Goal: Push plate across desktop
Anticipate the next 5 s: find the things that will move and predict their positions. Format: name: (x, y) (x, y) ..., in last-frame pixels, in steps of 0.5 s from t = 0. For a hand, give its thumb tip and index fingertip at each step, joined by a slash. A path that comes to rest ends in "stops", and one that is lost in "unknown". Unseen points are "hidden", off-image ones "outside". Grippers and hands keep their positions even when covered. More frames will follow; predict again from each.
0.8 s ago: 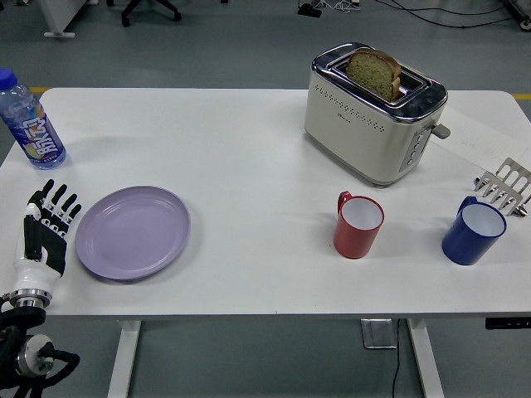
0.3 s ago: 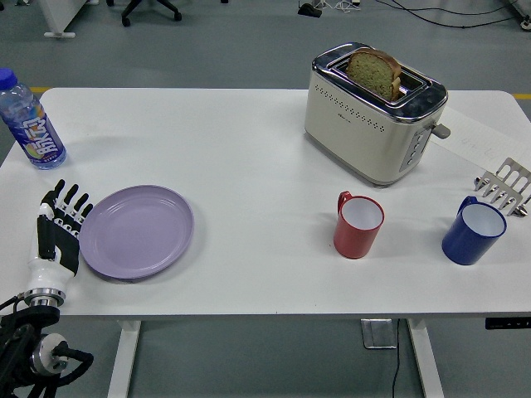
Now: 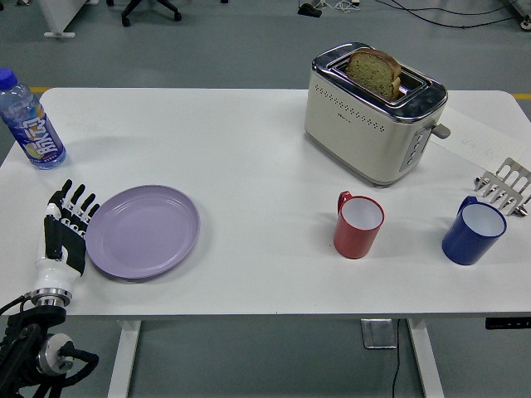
purple plate: (143, 232) (156, 233) (165, 234) (183, 235) (197, 236) (212, 240) (221, 243) (231, 247) (239, 251) (249, 255) (257, 257)
black and white robot hand: (59, 193)/(70, 181) (75, 195)/(86, 182) (85, 195)/(97, 182) (104, 192)/(115, 178) (119, 189)/(131, 176) (138, 192)/(150, 179) (147, 192)/(159, 178) (158, 196)/(171, 182) (167, 197)/(181, 184) (177, 195)/(192, 181) (187, 194)/(203, 181)

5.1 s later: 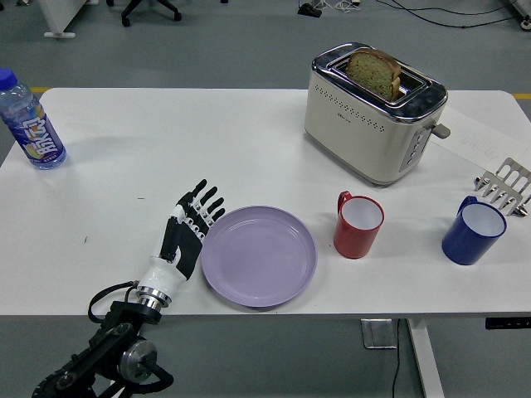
purple plate: (259, 257) (268, 258) (272, 259) stops
black and white robot hand: (189, 194)/(205, 181) (199, 196)/(215, 183) (201, 195)/(218, 182) (166, 180)/(183, 166) (59, 168)/(80, 155) (0, 170)/(3, 158) (1, 168)/(21, 159) (3, 168)/(32, 161) (3, 168)/(33, 162) (0, 169)/(30, 162) (0, 171)/(27, 163)

